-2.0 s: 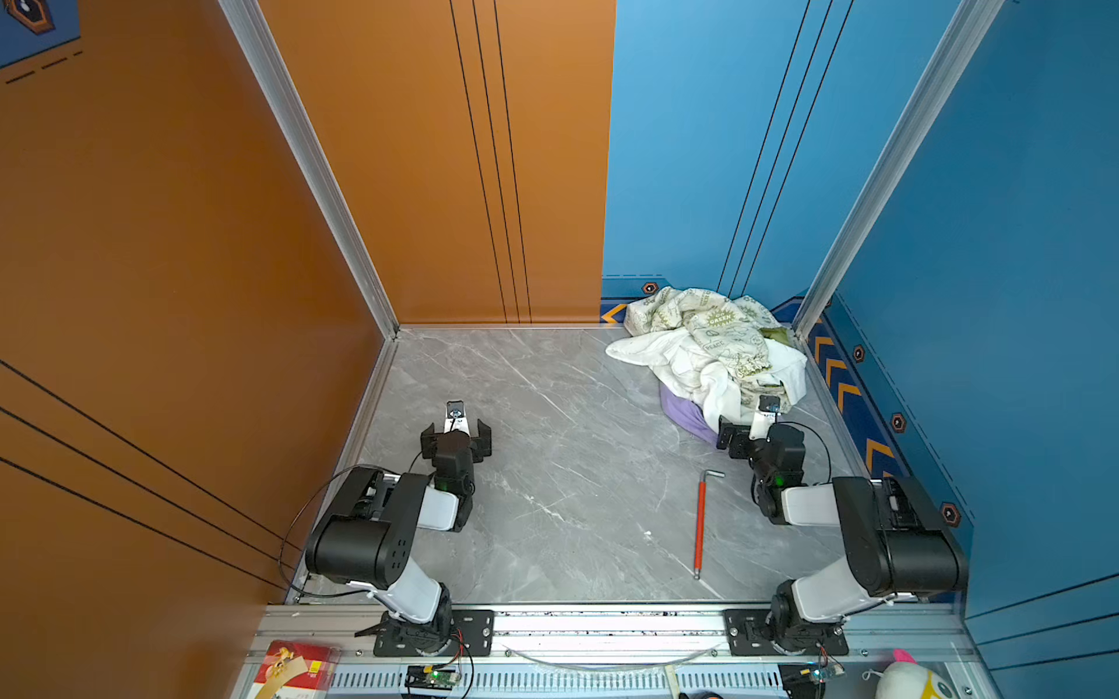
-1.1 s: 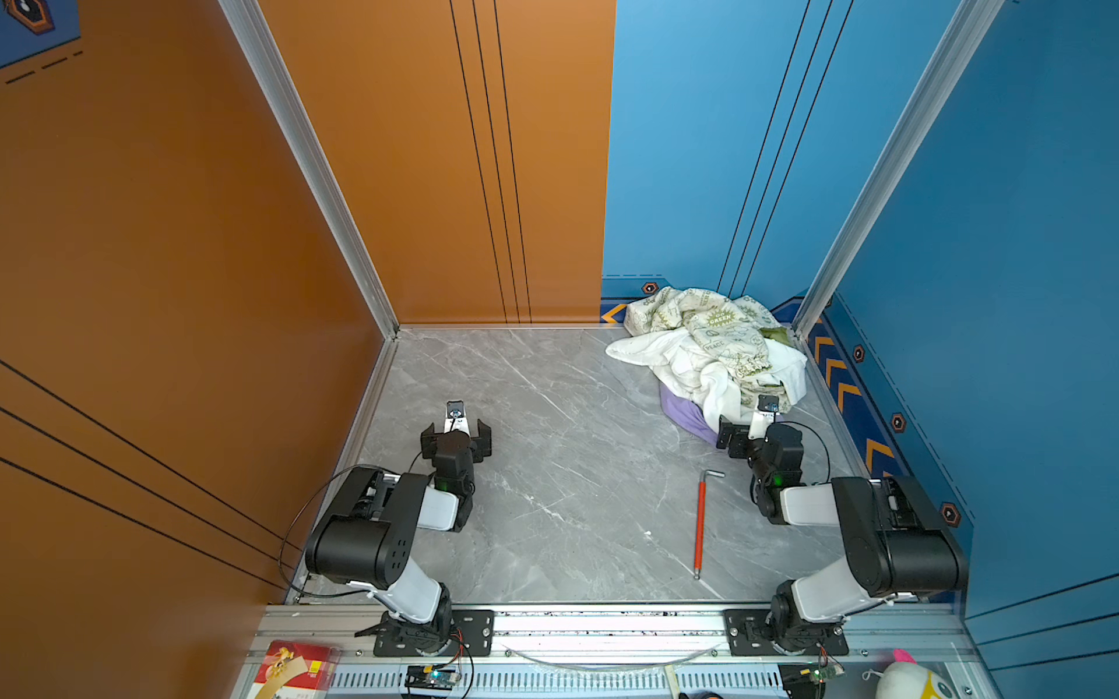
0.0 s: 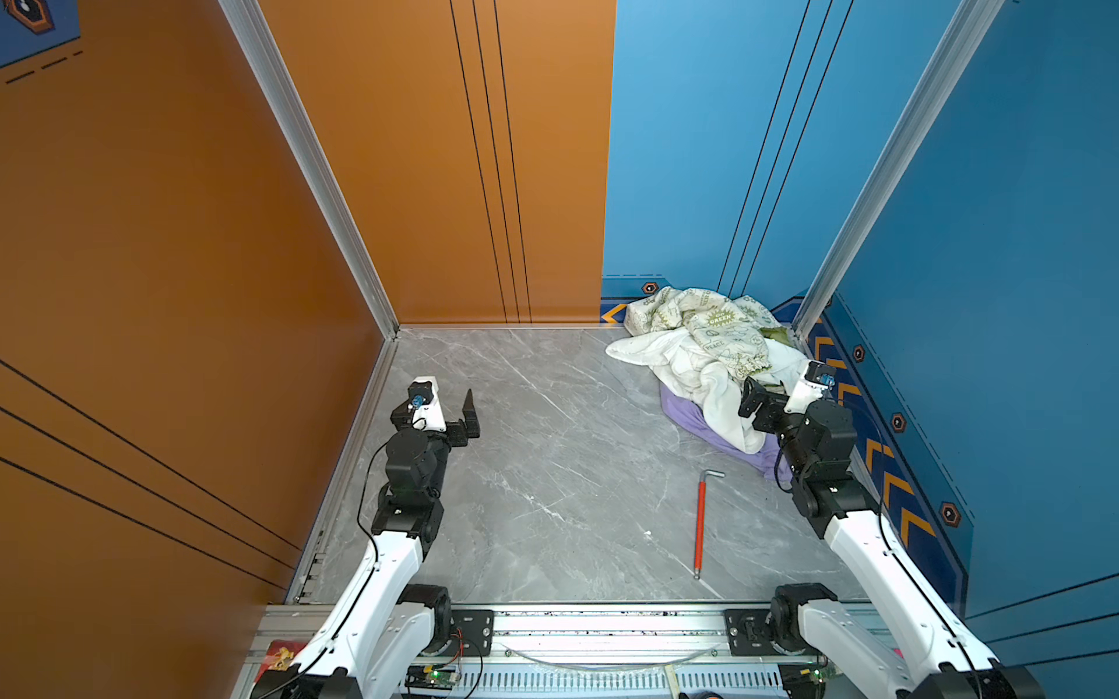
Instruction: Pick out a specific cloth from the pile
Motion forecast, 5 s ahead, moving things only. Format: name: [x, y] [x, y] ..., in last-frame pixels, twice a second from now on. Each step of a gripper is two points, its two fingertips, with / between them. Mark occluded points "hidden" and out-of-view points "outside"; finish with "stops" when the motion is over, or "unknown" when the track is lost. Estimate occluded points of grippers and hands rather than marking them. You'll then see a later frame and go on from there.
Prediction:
purple cloth: [722, 419] [722, 419] [722, 419] [722, 419] [726, 420] [738, 420] [741, 398] [747, 379] [748, 356] [744, 335] [729, 315]
robot's left gripper: [420, 394]/[470, 392] [454, 404]/[500, 412] stops
robot's right gripper: [747, 380]/[794, 390] [746, 416]/[783, 435] [788, 452]/[808, 478] [773, 466]/[782, 479] [778, 458]/[779, 459] [792, 412]/[792, 413] [792, 369]/[792, 369] [787, 327]/[787, 327] [791, 281]/[791, 281] [782, 244]/[782, 245] [757, 191]/[757, 191]

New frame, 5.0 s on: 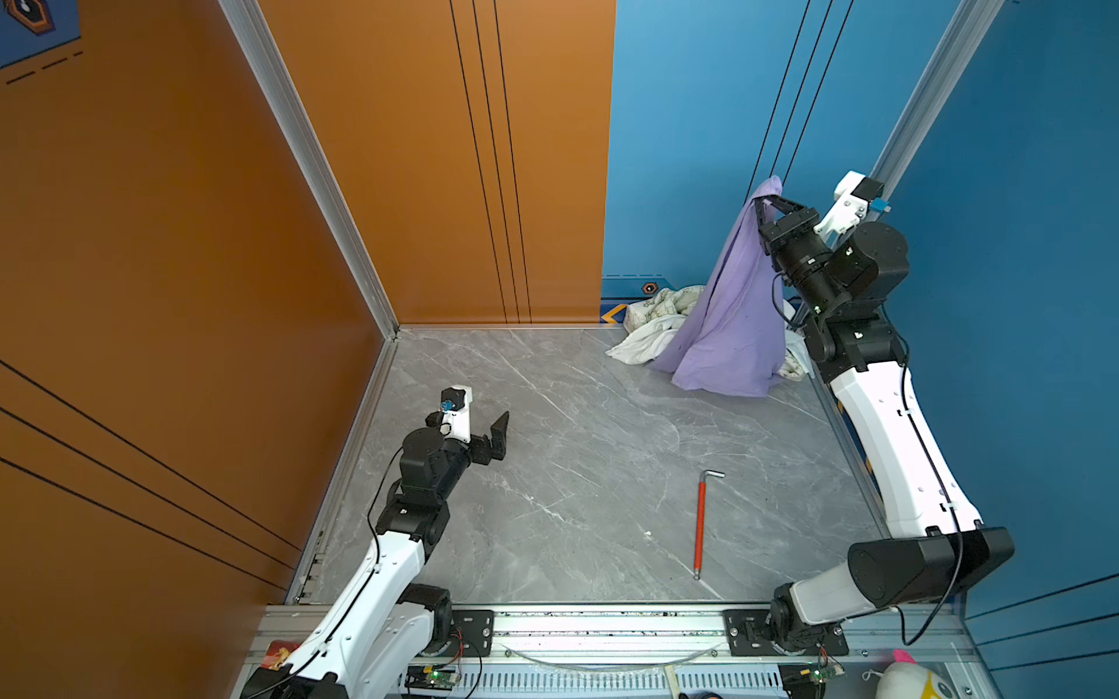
purple cloth: [733, 311] [677, 372] [644, 413] [629, 432] [622, 431] [617, 430] [631, 427] [680, 404] [706, 381] [728, 361] [724, 359]
robot's left gripper: [462, 405]/[507, 414] [464, 405]/[509, 415] [467, 406]/[511, 416] [470, 408]/[514, 418] [471, 408]/[514, 418] [471, 408]/[514, 418] [471, 408]/[514, 418] [472, 408]/[516, 419] [474, 408]/[517, 419] [476, 408]/[519, 420] [489, 406]/[530, 423]
robot's right gripper: [759, 193]/[759, 194] [632, 286]/[635, 287] [643, 386]/[670, 380] [651, 429]/[681, 425] [651, 443]/[681, 442] [655, 448]/[668, 449] [672, 422]/[676, 423] [716, 377]/[720, 378] [744, 340]/[747, 342] [789, 282]/[794, 284] [745, 239]/[750, 239]

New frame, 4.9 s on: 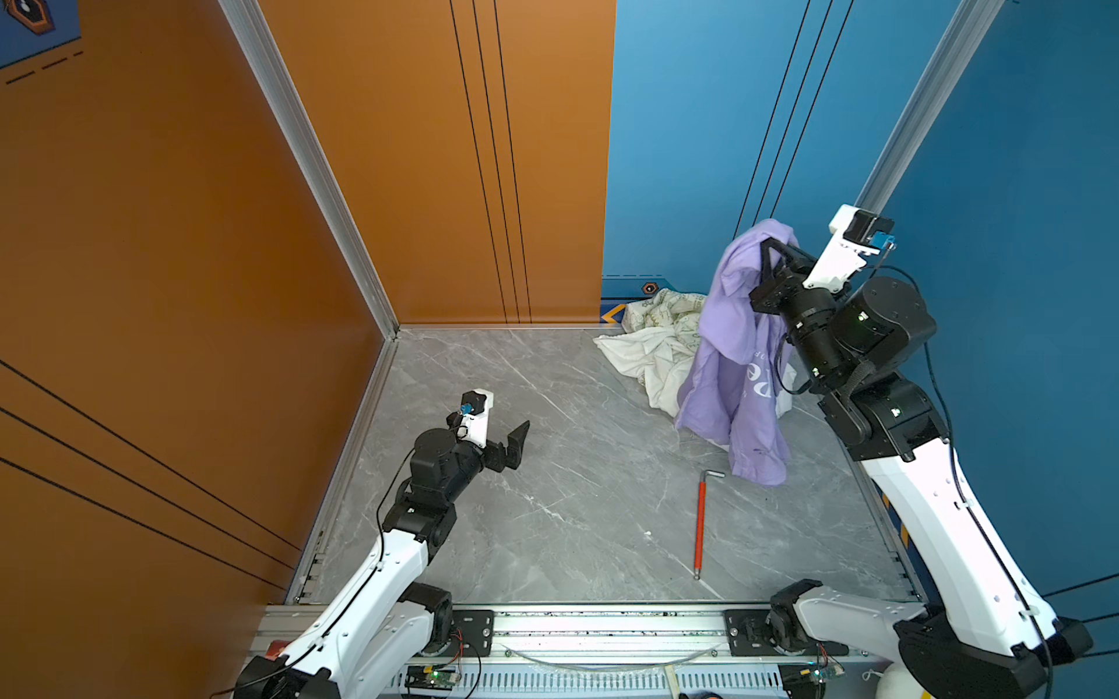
purple cloth: [743, 355] [603, 384] [554, 426] [543, 436] [548, 431] [549, 395] [507, 346] [489, 379] [485, 394] [487, 404] [488, 405]
robot's left gripper: [486, 408]/[528, 423] [509, 407]/[547, 432] [510, 410]/[549, 440] [535, 424]/[563, 453] [562, 430]/[564, 432] [537, 328]/[539, 329] [477, 223]/[480, 224] [486, 393]/[488, 394] [471, 428]/[483, 427] [442, 402]/[490, 398] [486, 408]/[526, 405]
robot's right gripper: [767, 240]/[771, 241] [597, 289]/[602, 288] [574, 396]/[577, 393] [564, 425]/[567, 422] [565, 427]/[573, 419] [602, 418]/[632, 400] [626, 405]/[658, 393] [636, 419]/[672, 407] [639, 425]/[675, 414] [657, 423]/[697, 414] [657, 423]/[698, 416]

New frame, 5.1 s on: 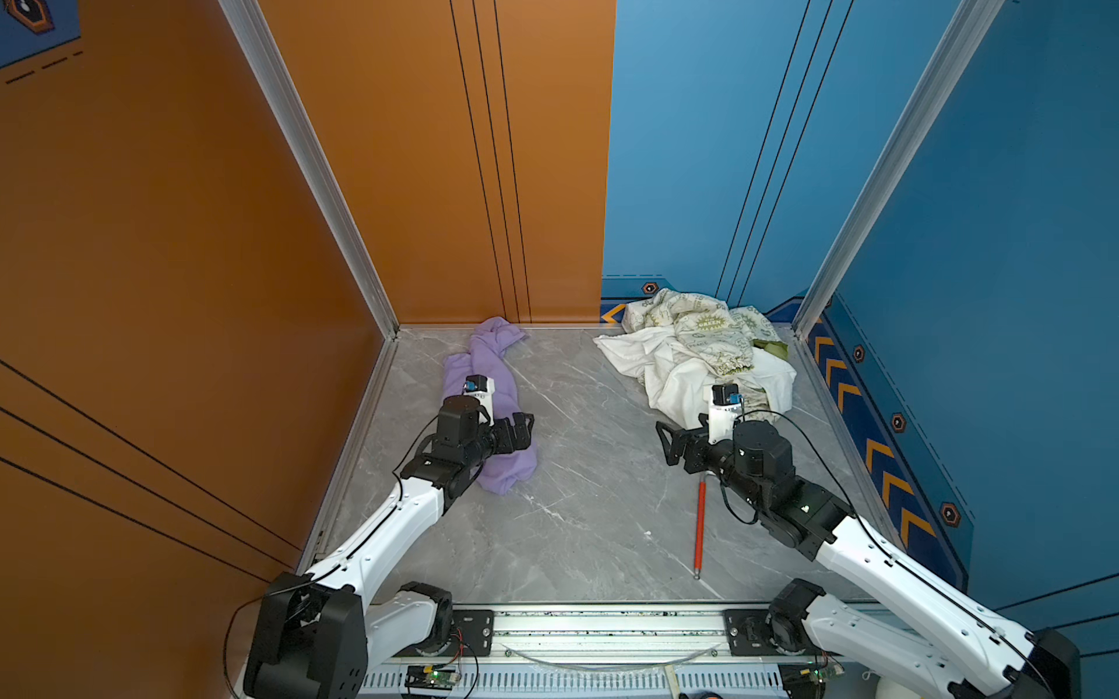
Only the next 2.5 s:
robot's left gripper: [493, 421]/[533, 418] [501, 463]/[539, 458] [469, 409]/[514, 414] [432, 427]/[477, 425] stops
robot's right gripper: [658, 425]/[698, 418] [656, 427]/[696, 421] [683, 420]/[728, 417] [735, 434]/[781, 441] [722, 428]/[764, 431] [725, 417]/[767, 421]

